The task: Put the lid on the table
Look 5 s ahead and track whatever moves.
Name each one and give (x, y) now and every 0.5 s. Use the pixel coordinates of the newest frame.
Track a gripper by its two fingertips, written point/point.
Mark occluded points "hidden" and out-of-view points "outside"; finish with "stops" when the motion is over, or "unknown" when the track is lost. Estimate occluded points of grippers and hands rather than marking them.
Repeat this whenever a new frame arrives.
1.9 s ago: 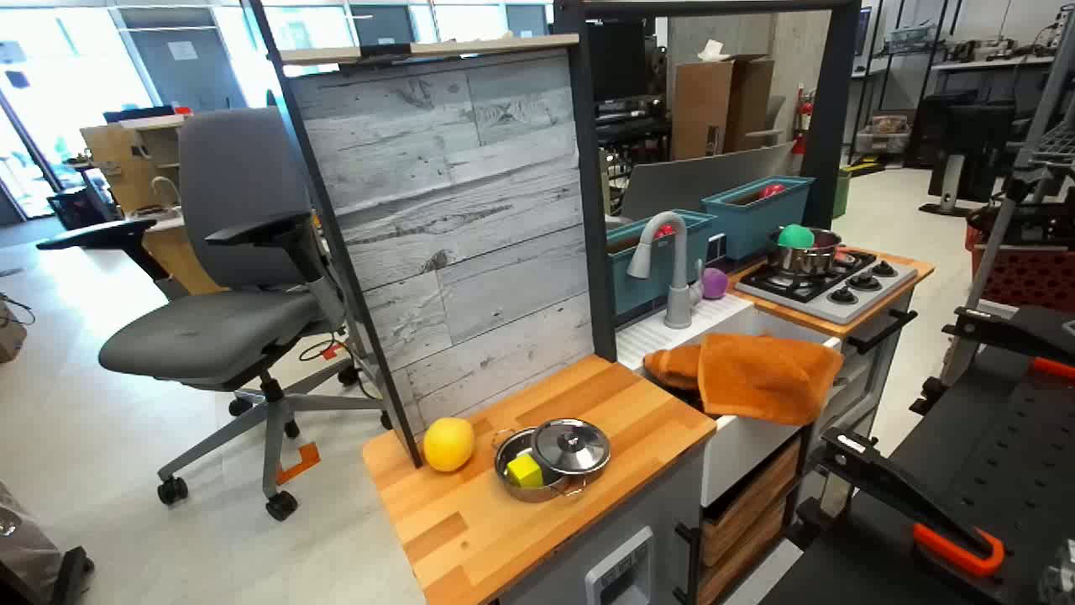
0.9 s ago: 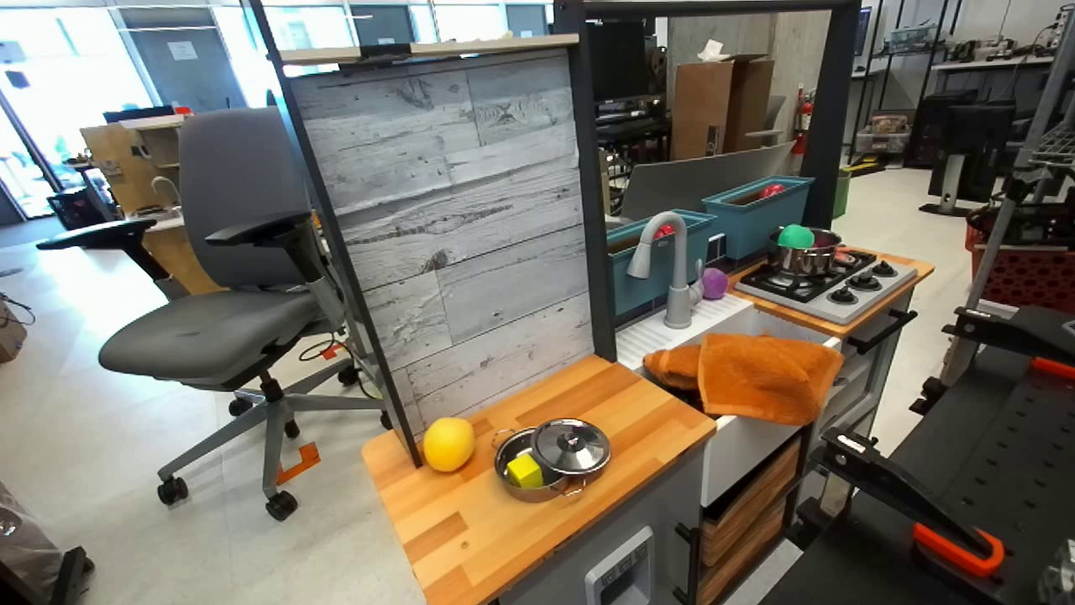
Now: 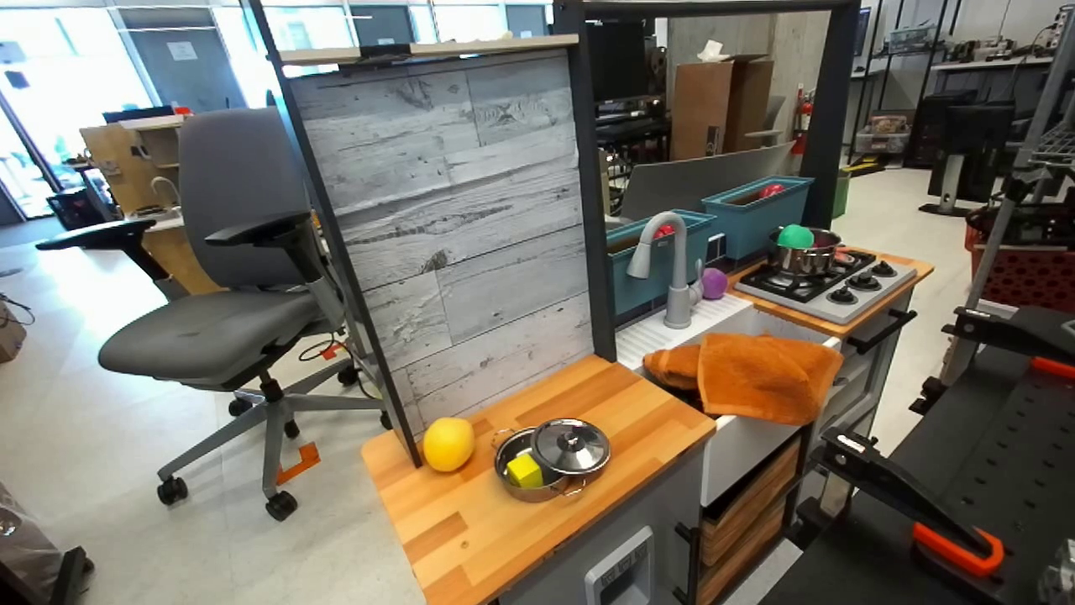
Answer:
gripper: outside (916, 207)/(879, 198) (747, 286)/(678, 294) (666, 357)/(597, 364) (644, 403)/(575, 410) (618, 413)/(551, 418) (597, 415)/(531, 417) (597, 424)/(531, 425) (599, 429)/(536, 429) (584, 434)/(549, 434) (569, 429)/(561, 429)

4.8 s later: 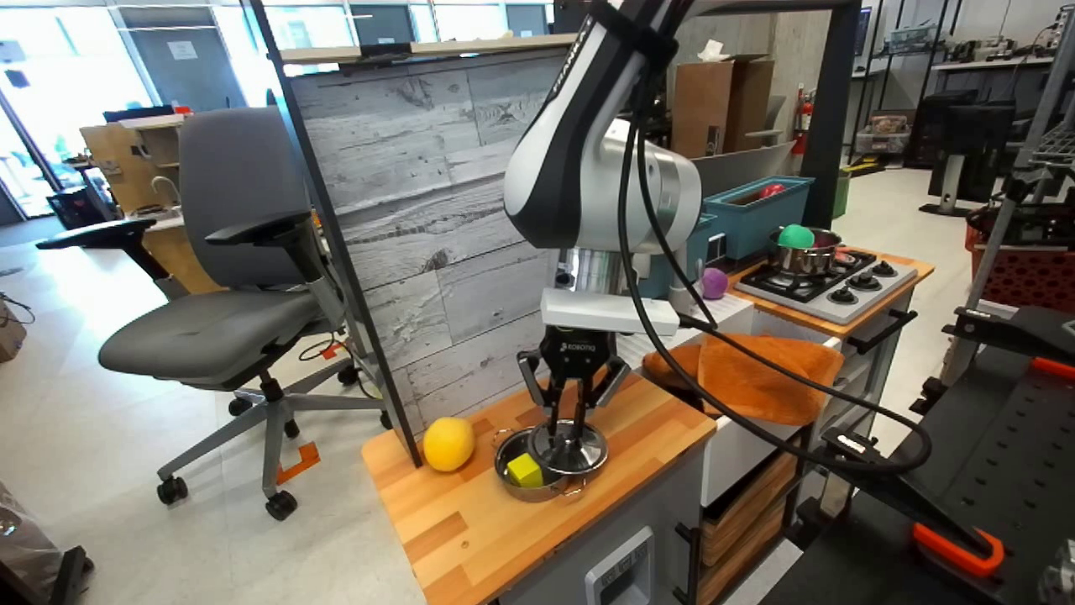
round steel lid: (568, 447) (569, 446) (569, 445) (569, 445) (569, 445) (571, 440) (564, 432) stops
gripper: (578, 432)/(553, 432) (572, 422)/(572, 422) (596, 401)/(587, 400) (618, 412)/(571, 412) (615, 435)/(552, 442) (594, 441)/(569, 445) (572, 428)/(571, 428) (576, 394)/(575, 394) (595, 394)/(561, 397) (602, 411)/(538, 419) (580, 422)/(545, 426)

